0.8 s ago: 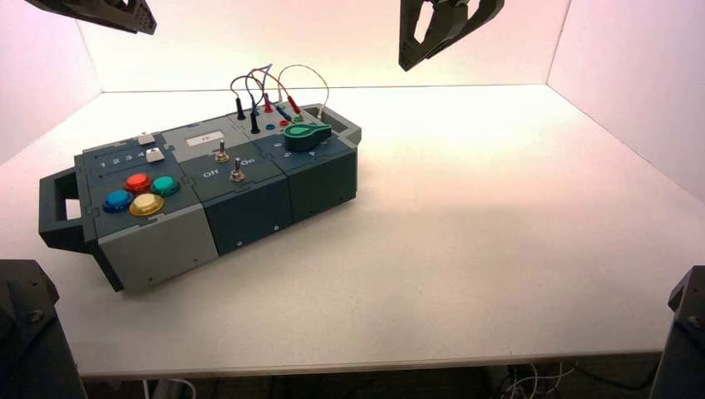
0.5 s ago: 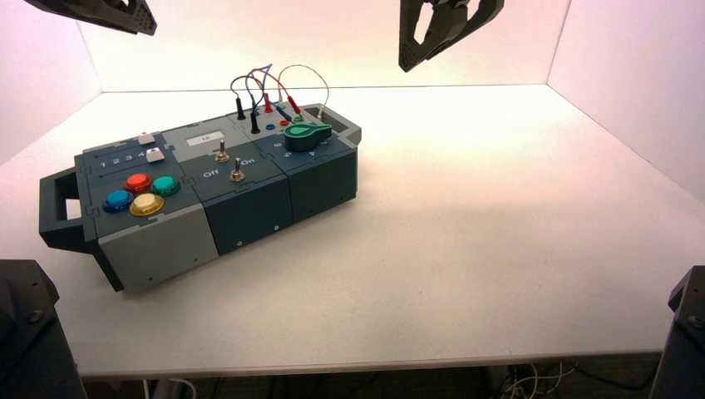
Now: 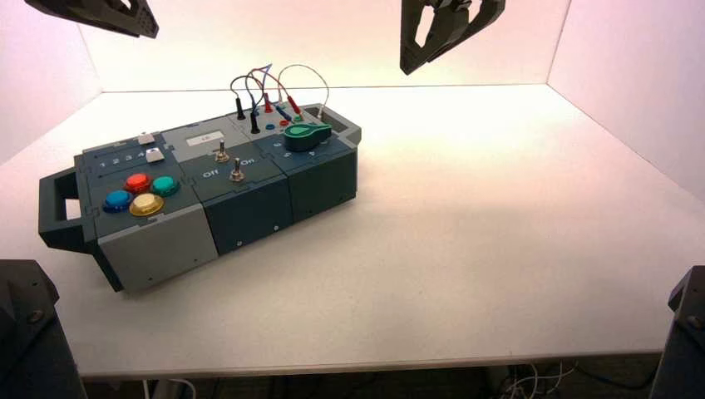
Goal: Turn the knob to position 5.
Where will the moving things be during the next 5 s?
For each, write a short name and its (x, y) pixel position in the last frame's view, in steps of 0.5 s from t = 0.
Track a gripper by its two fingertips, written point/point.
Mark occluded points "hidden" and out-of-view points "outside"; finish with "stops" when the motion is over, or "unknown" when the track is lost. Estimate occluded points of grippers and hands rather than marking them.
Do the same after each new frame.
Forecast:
robot's left gripper: (102, 26)/(151, 33) (112, 34)/(159, 41) outside (252, 30)/(281, 34) (299, 67)/(302, 68) (324, 106)/(325, 106) (323, 117)/(324, 117) (330, 132)/(330, 132) (330, 146)/(330, 146) (314, 156)/(314, 156) (312, 157)/(312, 157)
robot's right gripper: (395, 70)/(444, 47) (390, 77)/(440, 54) (383, 71)/(433, 49) (388, 57)/(439, 37) (399, 47)/(451, 28) (402, 39)/(454, 21) (405, 30)/(458, 13) (405, 28)/(459, 12) (407, 24)/(461, 8) (412, 22)/(466, 6) (414, 17)/(468, 2)

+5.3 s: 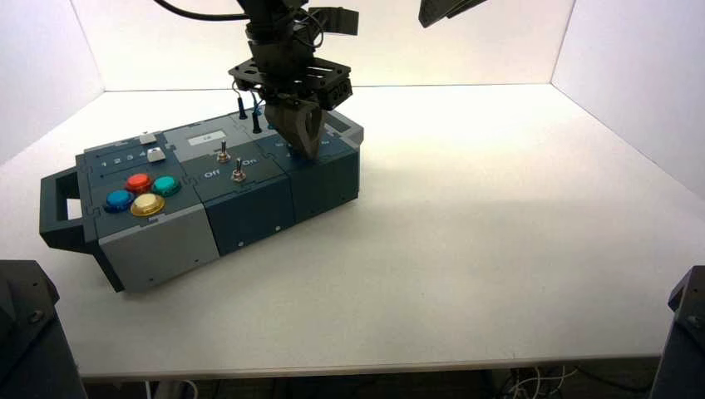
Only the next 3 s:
robot's left gripper: (311, 157)/(311, 157) (305, 161)/(305, 161) (304, 156)/(304, 156) (299, 154)/(299, 154) (297, 151)/(297, 151) (277, 80)/(316, 88) (230, 34)/(296, 49)

